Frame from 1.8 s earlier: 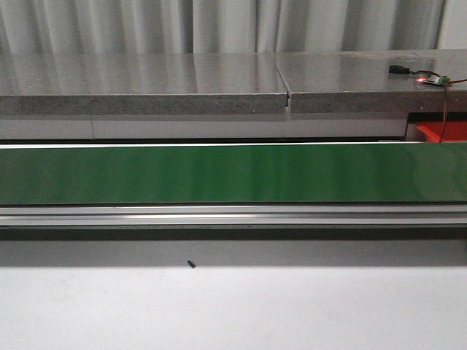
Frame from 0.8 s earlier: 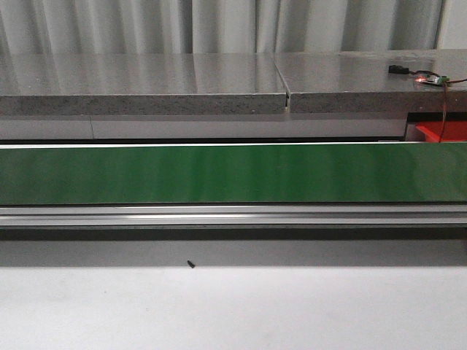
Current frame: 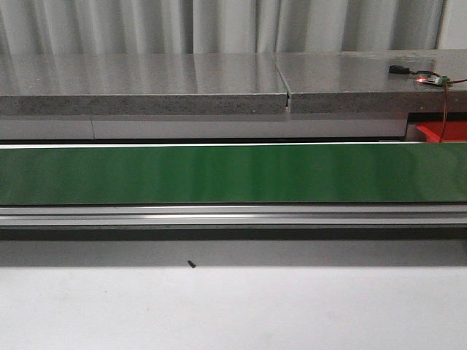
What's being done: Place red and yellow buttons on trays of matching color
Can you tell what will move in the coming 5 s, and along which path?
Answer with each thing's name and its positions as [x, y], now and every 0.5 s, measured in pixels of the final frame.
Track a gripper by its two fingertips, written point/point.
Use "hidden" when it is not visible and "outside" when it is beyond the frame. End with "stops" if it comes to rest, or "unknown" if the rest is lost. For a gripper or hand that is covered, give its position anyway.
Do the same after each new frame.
red mushroom push button: hidden hidden hidden hidden hidden [2, 165] [7, 158] [24, 154] [45, 154] [69, 153] [91, 153]

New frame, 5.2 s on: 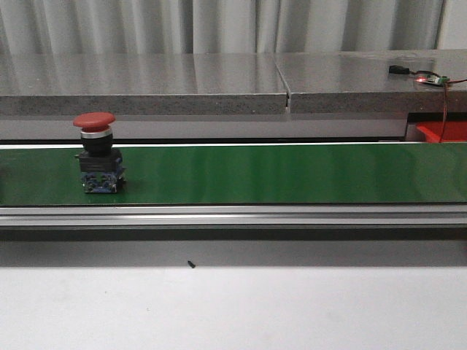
red mushroom push button: [99, 153] [121, 153] [142, 153] [164, 152] [187, 152] [198, 148] [329, 113] [458, 80] hidden hidden hidden
yellow mushroom push button: hidden hidden [18, 145] [29, 145] [49, 145] [69, 144] [85, 144] [101, 144] [121, 144] [140, 144] [159, 144]
robot's right gripper: outside outside [377, 44]/[425, 38] [214, 113]/[252, 100] [195, 155]/[231, 139] [187, 154]/[209, 143] [291, 91]/[313, 85] outside outside outside outside

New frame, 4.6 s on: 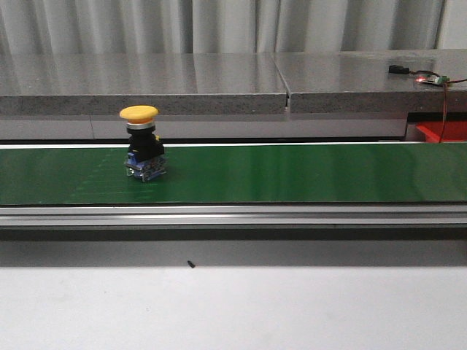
yellow mushroom push button: [144, 144] [162, 144] [182, 143] [203, 143] [222, 143] [236, 143] [262, 139] [399, 127] hidden hidden hidden
robot's right gripper: outside outside outside [380, 100]/[419, 87] [269, 135]/[304, 117] [220, 156]/[250, 145] [231, 151]/[252, 144] [353, 127]/[378, 124] outside outside outside

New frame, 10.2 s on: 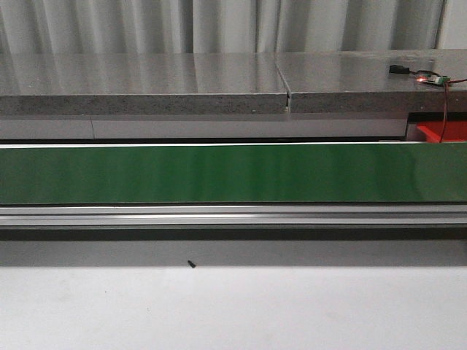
red mushroom push button: hidden hidden hidden hidden hidden hidden hidden [1, 170] [4, 156] [15, 149] [34, 148]

